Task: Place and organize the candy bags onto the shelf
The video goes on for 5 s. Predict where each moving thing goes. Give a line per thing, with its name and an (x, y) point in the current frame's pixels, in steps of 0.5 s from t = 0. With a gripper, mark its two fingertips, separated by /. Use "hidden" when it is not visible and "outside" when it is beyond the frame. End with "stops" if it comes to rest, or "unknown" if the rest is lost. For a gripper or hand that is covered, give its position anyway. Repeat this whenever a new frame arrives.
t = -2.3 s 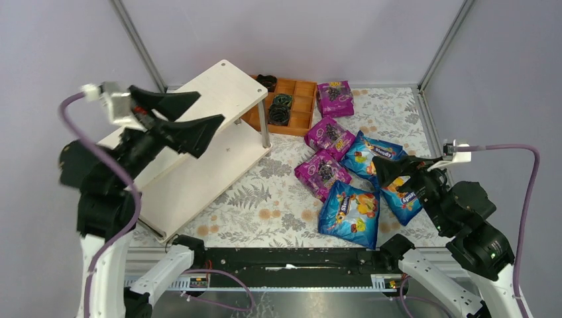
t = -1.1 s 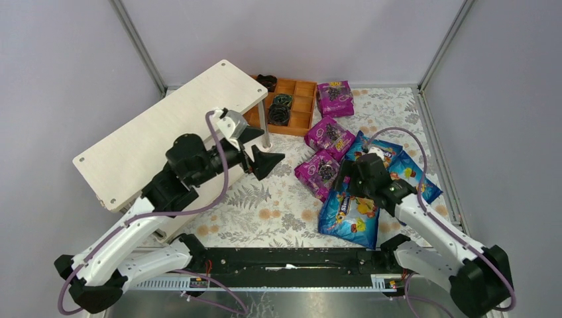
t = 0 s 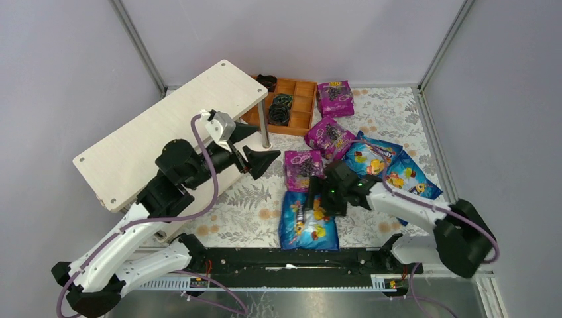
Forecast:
blue candy bag: (308, 221) (280, 224) (278, 223) (280, 221) (295, 218) (299, 217) (298, 217) (296, 217) stops
purple candy bag: (304, 170) (294, 166) (295, 167) (296, 166) (299, 164) (298, 164) (300, 164) (314, 165) stops
robot's left gripper: (260, 127)/(280, 150) (260, 127)/(280, 149) (260, 126)/(281, 146) (279, 166)/(295, 174) (284, 212)/(303, 216) (265, 217)/(286, 217) (264, 216)/(285, 215) (270, 210)/(281, 208) (278, 208)/(281, 207) (280, 207)/(280, 207) (271, 207)/(279, 205)
robot's right gripper: (303, 209)/(325, 215) (281, 202)/(302, 204) (297, 215)/(307, 218) (301, 216)/(301, 216) (315, 212)/(319, 214) (307, 180)/(326, 184) (317, 172)/(339, 174) (328, 182)/(351, 183) (308, 212)/(322, 219) (294, 215)/(303, 224) (300, 209)/(305, 214)

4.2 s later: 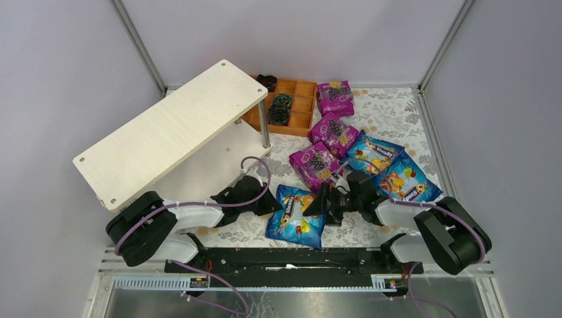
blue candy bag: (296, 217) (296, 215) (295, 212) (286, 209) (268, 196) (244, 172) (229, 151) stops
robot's left gripper: (279, 207)/(281, 207) (279, 207)/(280, 206) (268, 201)/(283, 197) (273, 137)/(288, 152) (259, 114)/(275, 136) (210, 111)/(237, 130) (154, 119)/(189, 126) (168, 119)/(200, 127) (173, 119)/(204, 130) stops
robot's right gripper: (303, 214)/(315, 223) (297, 213)/(304, 221) (302, 208)/(306, 212) (291, 209)/(295, 212) (270, 189)/(274, 192) (232, 157)/(235, 161) (231, 145)/(235, 148) (233, 140)/(237, 143) (228, 144)/(232, 147) (231, 144)/(235, 147) (244, 144)/(253, 151)

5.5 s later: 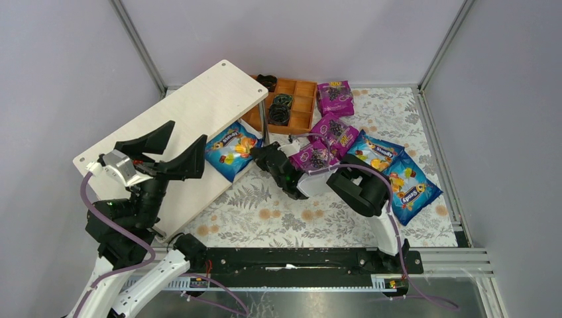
blue candy bag: (407, 187) (407, 187) (407, 187) (407, 187) (404, 182) (403, 180) (402, 179) (389, 187) (347, 197) (307, 201) (312, 206)
robot's left gripper: (177, 119)/(207, 132) (182, 118)/(213, 131) (195, 117)/(225, 131) (206, 118)/(234, 131) (208, 118)/(236, 132) (209, 118)/(237, 132) (209, 118)/(237, 132) (213, 119)/(241, 133) (219, 118)/(246, 132) (264, 161)/(279, 172) (272, 216)/(288, 219)
robot's right gripper: (253, 149)/(254, 150) (248, 147)/(261, 154) (288, 162)/(313, 163) (354, 165)/(379, 163) (375, 182)/(395, 173) (366, 184)/(385, 175) (375, 182)/(382, 179) (375, 171)/(375, 171) (324, 187)/(324, 187) (286, 175)/(286, 175) (294, 181)/(294, 181)

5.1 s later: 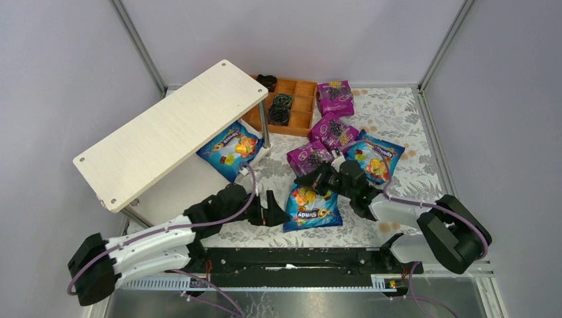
blue candy bag: (313, 207) (310, 203) (308, 199) (307, 200) (297, 185) (304, 159) (313, 147) (310, 137) (317, 143) (320, 143) (331, 156)
robot's left gripper: (273, 216)/(289, 218) (288, 205)/(300, 211) (291, 199)/(305, 206) (291, 199)/(298, 200) (283, 187)/(287, 186) (295, 158)/(297, 156) (303, 146)/(303, 144) (301, 138)/(300, 136) (305, 143)/(304, 141) (306, 144)/(305, 141) (292, 165)/(296, 158)
robot's right gripper: (295, 180)/(295, 180) (295, 180)/(295, 180) (295, 179)/(295, 179) (291, 168)/(299, 179) (304, 178)/(314, 186) (310, 179)/(309, 193) (324, 154)/(314, 167) (326, 140)/(315, 153) (326, 144)/(320, 155) (325, 145)/(324, 149) (333, 154)/(334, 157)

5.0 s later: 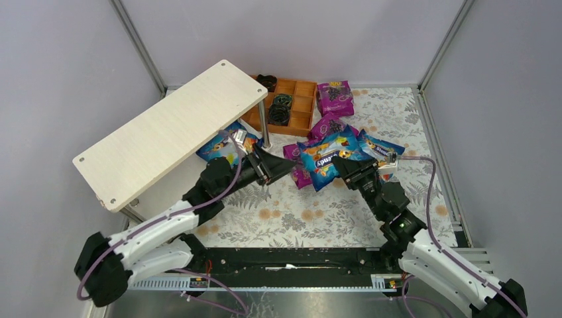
blue candy bag: (332, 157) (300, 175) (224, 180) (213, 172) (208, 168) (207, 169) (207, 170) (205, 172) stops
robot's left gripper: (290, 168)/(295, 161) (232, 123)/(248, 138) (201, 115)/(225, 129) (147, 123)/(173, 136) (163, 129)/(191, 142) (167, 130)/(195, 143) (171, 131)/(198, 145) (172, 131)/(198, 145) (179, 128)/(207, 141) (192, 113)/(218, 127) (238, 112)/(263, 125)
robot's right gripper: (333, 156)/(335, 159) (302, 171)/(306, 172) (226, 179)/(228, 178) (199, 160)/(203, 160) (202, 162)/(206, 163) (210, 170)/(214, 172) (207, 170)/(213, 173) (204, 174)/(209, 175) (202, 174)/(219, 178) (244, 181)/(267, 178) (330, 160)/(355, 163)

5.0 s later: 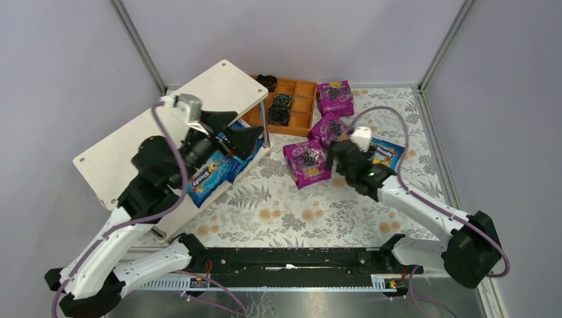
blue candy bag: (372, 157) (372, 157) (372, 157) (373, 156) (365, 166) (339, 194) (323, 204) (319, 197) (318, 195) (323, 202) (328, 207)
robot's left gripper: (238, 113)/(263, 125) (253, 129)/(274, 146) (257, 131)/(277, 150) (258, 131)/(279, 149) (263, 133)/(283, 151) (303, 168)/(312, 180) (307, 201)/(325, 216) (304, 206)/(317, 216) (310, 209)/(310, 209) (314, 209)/(314, 209) (322, 218)/(322, 218)
robot's right gripper: (331, 160)/(357, 163) (386, 152)/(399, 170) (376, 164)/(384, 180) (379, 169)/(380, 171) (380, 168)/(380, 168) (349, 187)/(349, 187) (328, 188)/(328, 188) (325, 180)/(325, 180) (322, 181)/(327, 184) (329, 193)/(345, 206) (325, 190)/(334, 206)

